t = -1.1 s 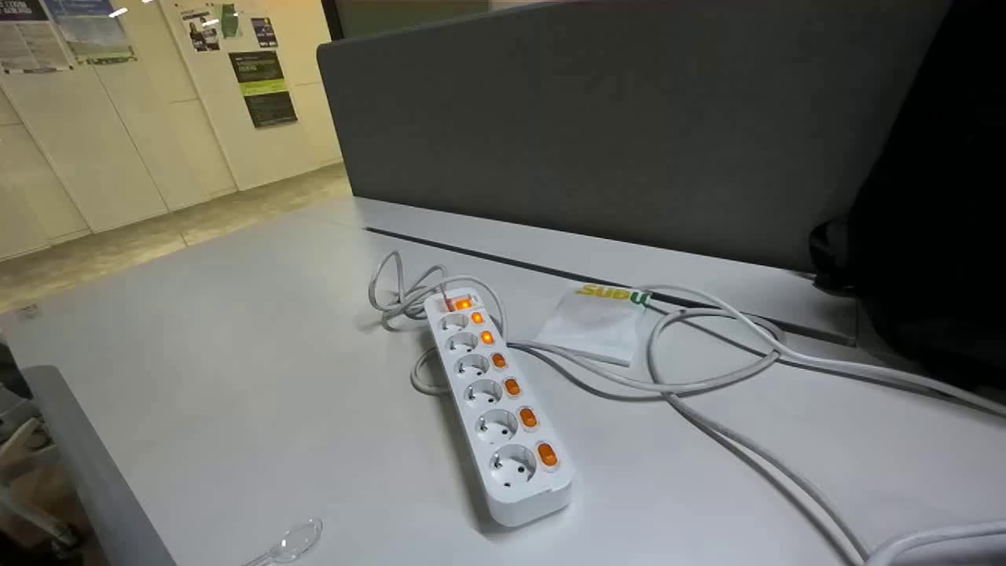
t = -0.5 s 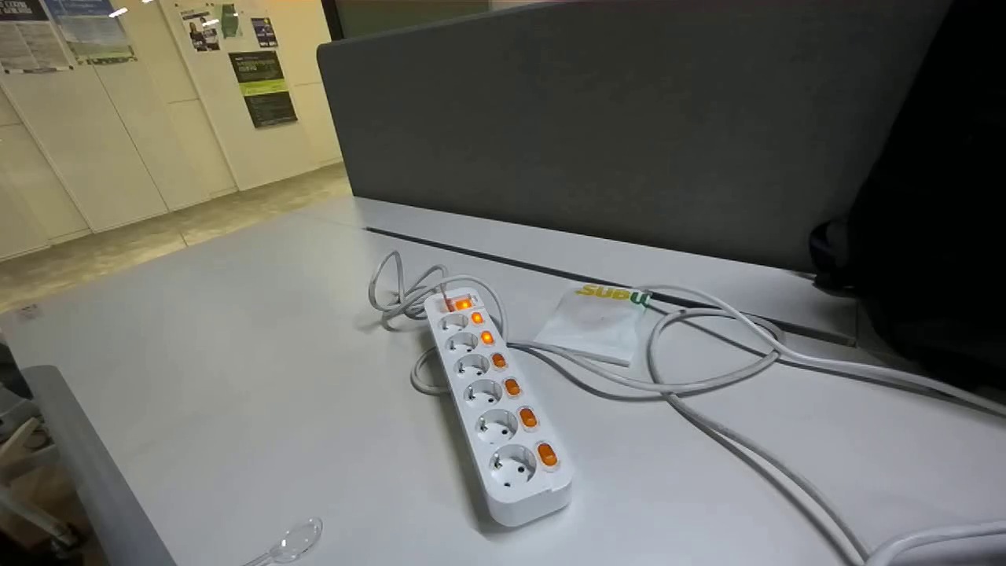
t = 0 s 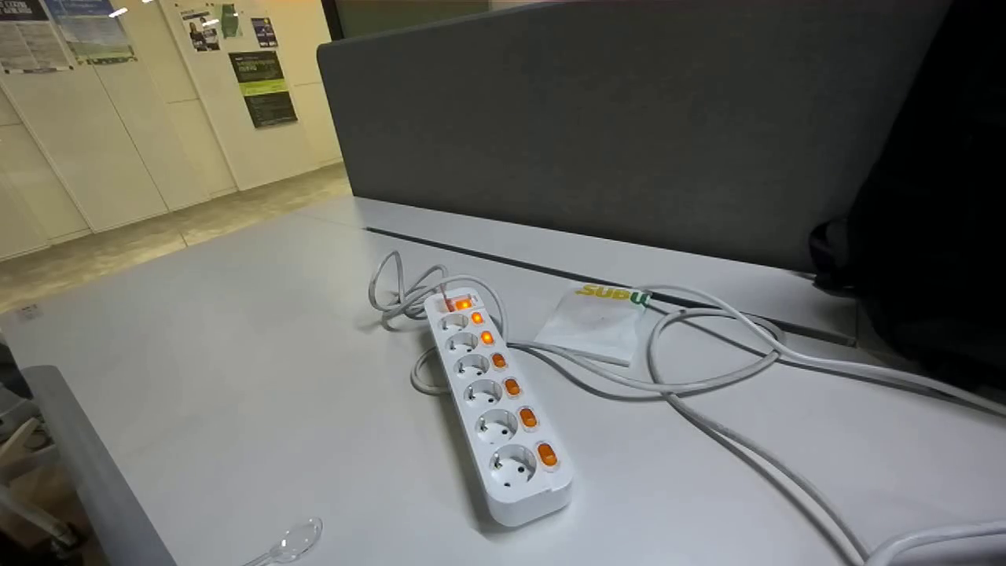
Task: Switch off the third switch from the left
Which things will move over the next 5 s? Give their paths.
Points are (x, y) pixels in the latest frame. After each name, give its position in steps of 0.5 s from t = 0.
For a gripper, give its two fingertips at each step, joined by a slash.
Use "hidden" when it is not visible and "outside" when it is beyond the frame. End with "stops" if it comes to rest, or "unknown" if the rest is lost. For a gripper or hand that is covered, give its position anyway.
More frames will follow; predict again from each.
gripper: outside (155, 48)/(114, 56) (340, 165)/(309, 152) (420, 178)/(417, 176) (462, 230)/(462, 229) (459, 275)/(458, 275) (472, 274)/(472, 274) (513, 274)/(512, 274) (501, 304)/(501, 304) (482, 319)/(482, 318) (488, 322)/(487, 321)

